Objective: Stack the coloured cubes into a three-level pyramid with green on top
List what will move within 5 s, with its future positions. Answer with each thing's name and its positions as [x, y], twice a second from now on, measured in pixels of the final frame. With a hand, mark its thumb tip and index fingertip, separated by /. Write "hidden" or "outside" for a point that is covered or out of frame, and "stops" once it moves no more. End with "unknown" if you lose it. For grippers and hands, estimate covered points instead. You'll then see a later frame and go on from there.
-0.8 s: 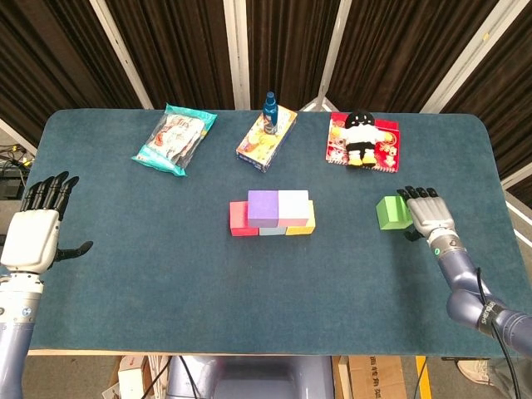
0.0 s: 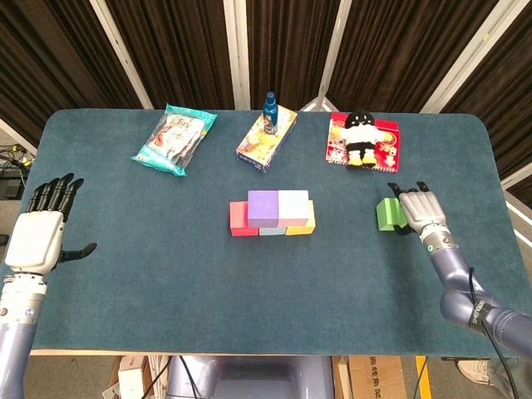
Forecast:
green cube: [393, 214] [394, 202] [357, 190] [300, 190] [276, 194] [277, 192] [278, 196] stops
left robot hand: [96, 244]/[83, 180] [107, 255]/[102, 191] [113, 261]/[111, 196] [112, 260]/[108, 195] [110, 259]/[104, 194] [108, 259]/[102, 194] stops
right robot hand: [395, 226]/[389, 184] [397, 216]/[395, 168] [361, 206]/[356, 152] [303, 206]/[295, 149] [275, 209]/[268, 154] [272, 208]/[268, 154] [272, 210]/[269, 158] stops

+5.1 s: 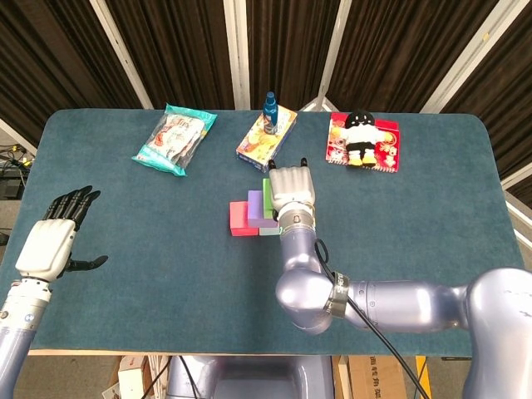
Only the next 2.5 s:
left robot hand: [107, 257]/[100, 191] [107, 257]/[100, 191] [106, 257]/[99, 191] [105, 255]/[97, 190] [102, 253]/[92, 188] [89, 254]/[73, 190]
right robot hand: [274, 212]/[271, 160] [273, 212]/[269, 161] [272, 213]/[268, 162] [270, 213]/[265, 161] [301, 203]/[296, 147] [359, 206]/[363, 149]

